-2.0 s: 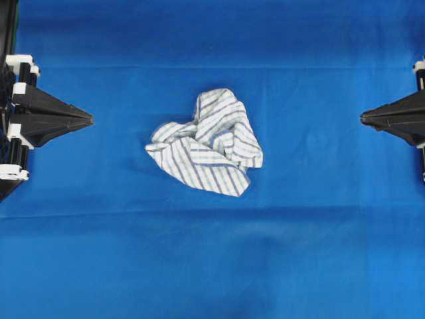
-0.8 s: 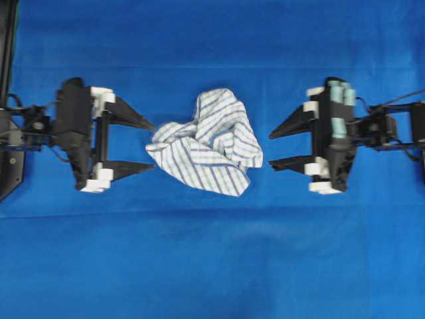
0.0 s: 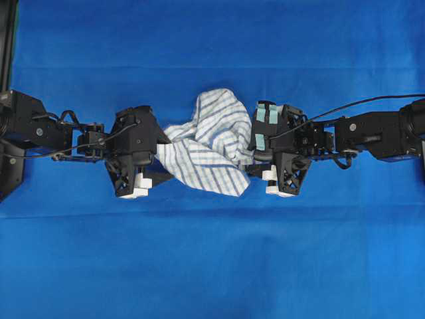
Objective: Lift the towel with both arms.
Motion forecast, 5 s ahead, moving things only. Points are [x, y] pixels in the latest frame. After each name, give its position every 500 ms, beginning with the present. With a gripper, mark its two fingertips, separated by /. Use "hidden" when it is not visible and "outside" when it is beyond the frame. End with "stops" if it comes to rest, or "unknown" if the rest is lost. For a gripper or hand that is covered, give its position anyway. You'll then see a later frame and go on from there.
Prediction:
blue-striped white towel: [208, 145] [209, 142] [206, 141] [202, 108] [205, 66] [208, 76] [209, 106] [209, 131] stops
robot's left gripper: [174, 143]/[173, 181] [171, 152]/[171, 159] [171, 134]/[171, 141] [151, 88]/[152, 97] [140, 44]/[140, 55] [153, 32]/[153, 81] [147, 31]/[146, 101] [182, 104]/[177, 161] [193, 149]/[187, 195] [184, 159]/[181, 200] [181, 172]/[179, 187]
robot's right gripper: [247, 177]/[251, 141] [246, 163]/[247, 150] [240, 147]/[242, 132] [256, 103]/[258, 84] [280, 55]/[283, 31] [272, 64]/[275, 34] [270, 82]/[278, 15] [262, 126]/[269, 76] [249, 156]/[256, 115] [240, 170]/[246, 134] [240, 160]/[243, 144]

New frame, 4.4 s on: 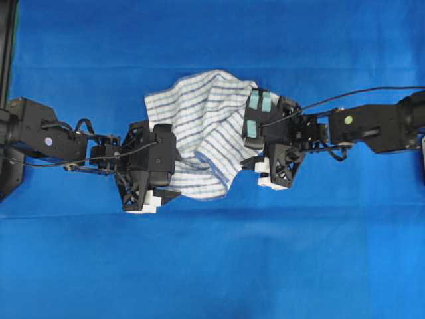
blue-striped white towel: [209, 131] [208, 128] [208, 126] [204, 125] [201, 93] [200, 72] [200, 68] [218, 124] stops
robot's left gripper: [185, 159]/[181, 200] [182, 168]/[180, 192] [177, 169]/[177, 173] [172, 133]/[172, 137] [134, 67]/[134, 72] [114, 42]/[114, 47] [114, 24]/[114, 56] [111, 8]/[112, 83] [142, 83]/[142, 139] [152, 111]/[153, 158] [164, 123]/[165, 165]
robot's right gripper: [240, 169]/[246, 132] [239, 164]/[244, 139] [241, 153]/[243, 141] [249, 117]/[252, 102] [267, 58]/[272, 38] [283, 35]/[288, 12] [283, 38]/[288, 11] [280, 58]/outside [275, 116]/[287, 68] [260, 153]/[271, 114] [254, 167]/[264, 132]

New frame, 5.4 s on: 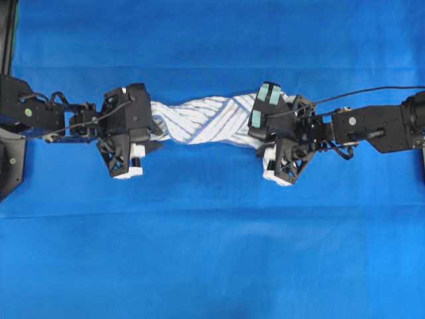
blue-striped white towel: [216, 122] [215, 121] [211, 122] [200, 104] [197, 65] [197, 73] [201, 84] [205, 102] [210, 120] [214, 134] [215, 135]
robot's left gripper: [165, 132]/[166, 149] [165, 131]/[165, 134] [163, 109]/[163, 113] [130, 70]/[130, 74] [110, 35]/[110, 40] [105, 28]/[105, 33] [104, 3]/[106, 50] [134, 33]/[133, 103] [173, 85]/[173, 140] [183, 116]/[184, 160] [182, 133]/[183, 170]
robot's right gripper: [255, 163]/[264, 136] [257, 152]/[261, 140] [261, 129]/[266, 115] [274, 83]/[279, 65] [286, 42]/[292, 21] [291, 46]/[297, 22] [287, 67]/[299, 10] [279, 94]/[291, 34] [270, 130]/[280, 84] [260, 152]/[270, 115] [256, 158]/[266, 125]

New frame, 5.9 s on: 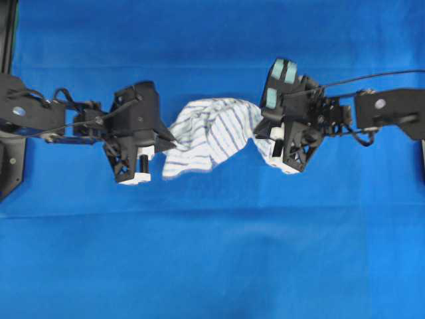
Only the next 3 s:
blue-striped white towel: [218, 135] [207, 112] [205, 81] [203, 68] [199, 93] [195, 125] [195, 125]
robot's left gripper: [178, 143]/[178, 147] [162, 110]/[162, 115] [138, 56]/[138, 63] [116, 27]/[116, 35] outside/[116, 60] [112, 4]/[115, 76] [133, 49]/[136, 109]
robot's right gripper: [255, 136]/[259, 124] [270, 93]/[274, 80] [292, 35]/[298, 17] [307, 23]/[312, 2] [301, 44]/outside [293, 59]/outside [274, 105]/[285, 50]

